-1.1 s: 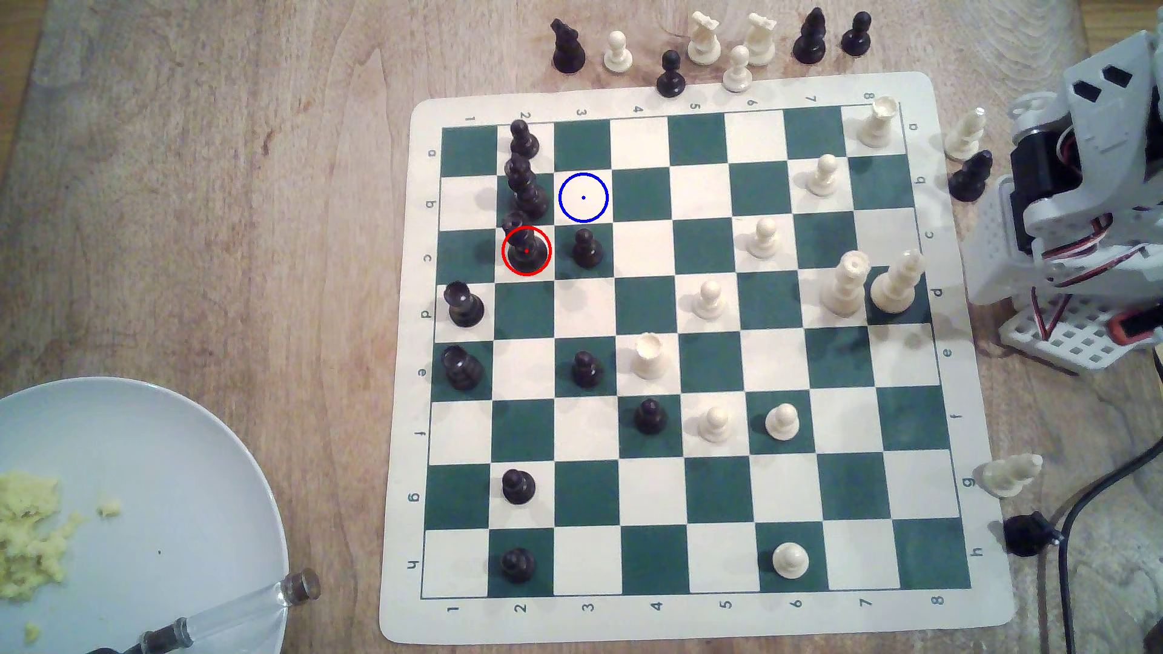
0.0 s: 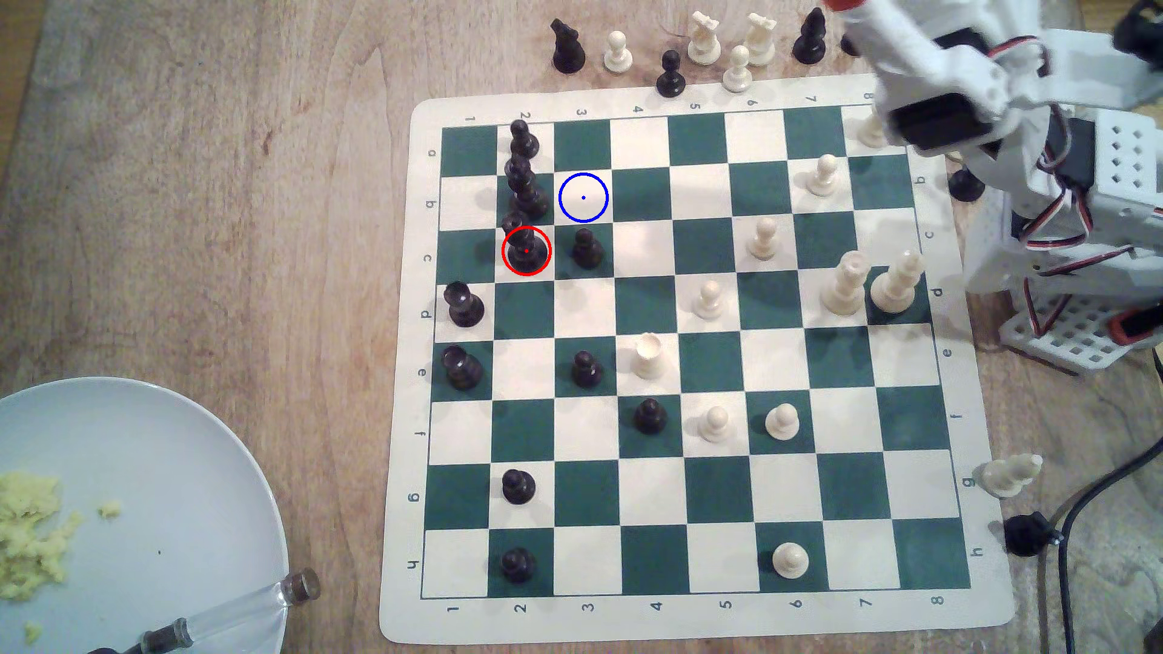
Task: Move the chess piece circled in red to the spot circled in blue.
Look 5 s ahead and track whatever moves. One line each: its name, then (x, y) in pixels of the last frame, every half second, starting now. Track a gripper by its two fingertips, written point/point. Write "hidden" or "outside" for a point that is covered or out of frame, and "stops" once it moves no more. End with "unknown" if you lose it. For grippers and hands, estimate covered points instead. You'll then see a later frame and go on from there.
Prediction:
gripper: outside (635, 87)/(635, 88) (588, 153)/(588, 154) (570, 190)/(570, 191) (540, 214)/(540, 220) (537, 230)/(533, 256) (534, 244)/(531, 270) (552, 251)/(549, 277) (544, 245)/(540, 272) (526, 237)/(521, 269) (514, 226)/(510, 256)

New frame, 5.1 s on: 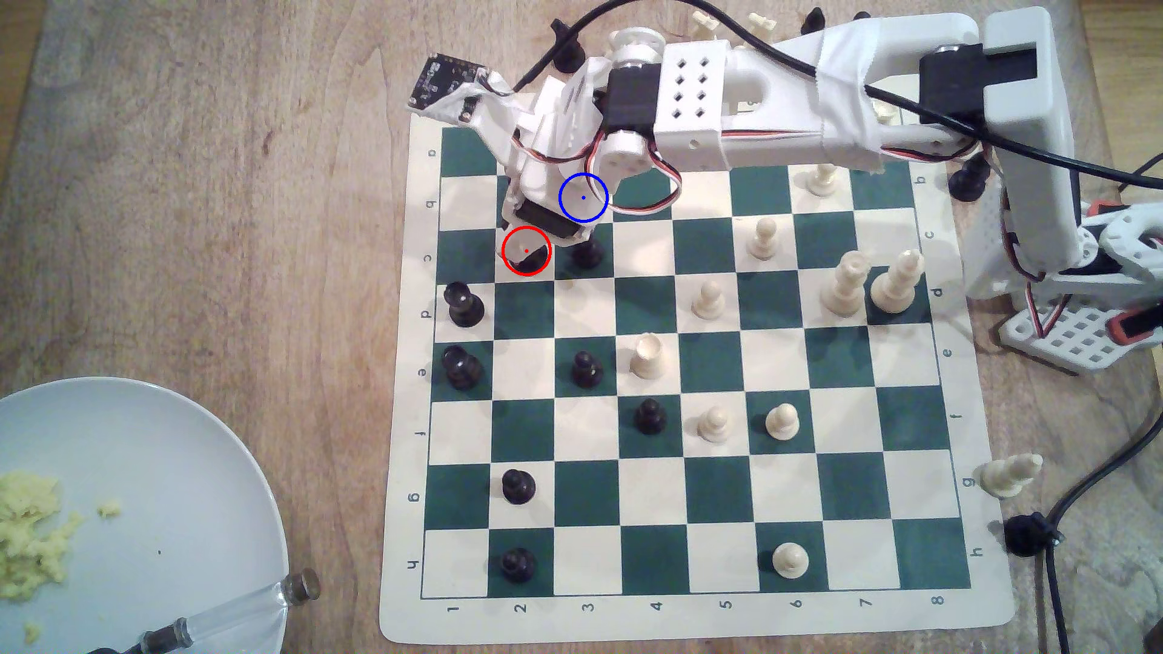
black chess queen: (521, 242) (521, 242) (521, 242) (520, 238) (494, 227) (558, 198) (573, 190) (575, 188) (578, 185) stops
gripper: (512, 225)/(507, 255) (512, 225)/(509, 249) (513, 225)/(510, 240) (509, 228)/(508, 241) (489, 214)/(488, 227) (558, 190)/(557, 203) (559, 165)/(557, 177) stops

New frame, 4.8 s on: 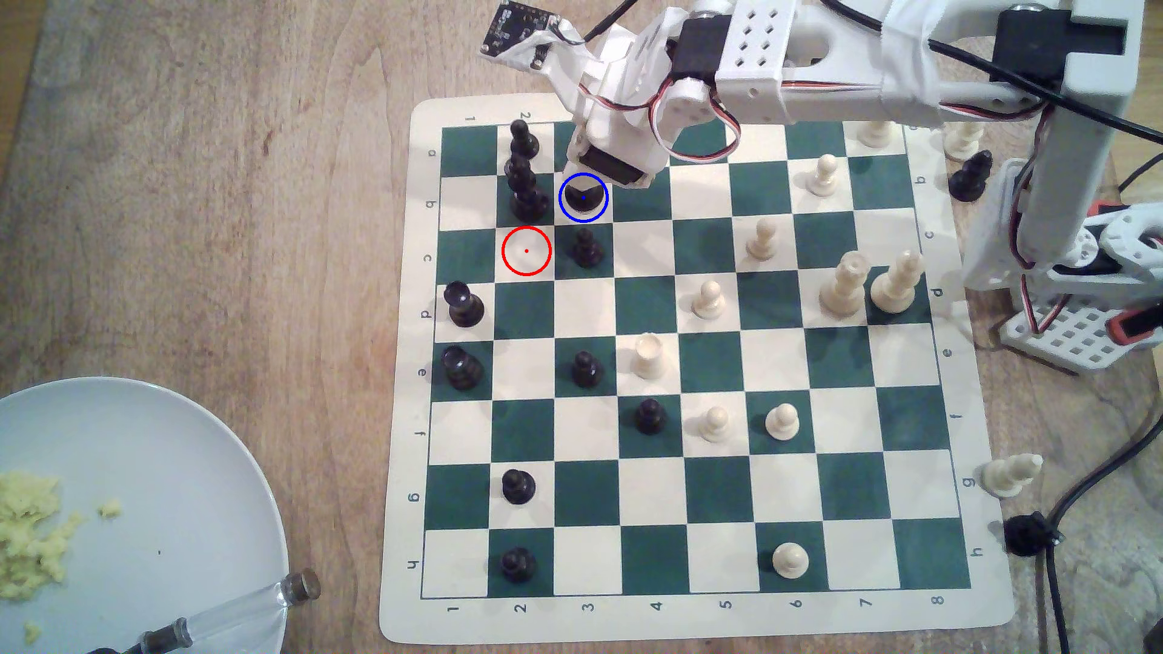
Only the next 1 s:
gripper: (566, 166)/(563, 178) (568, 168)/(563, 196) (616, 188)/(610, 227)

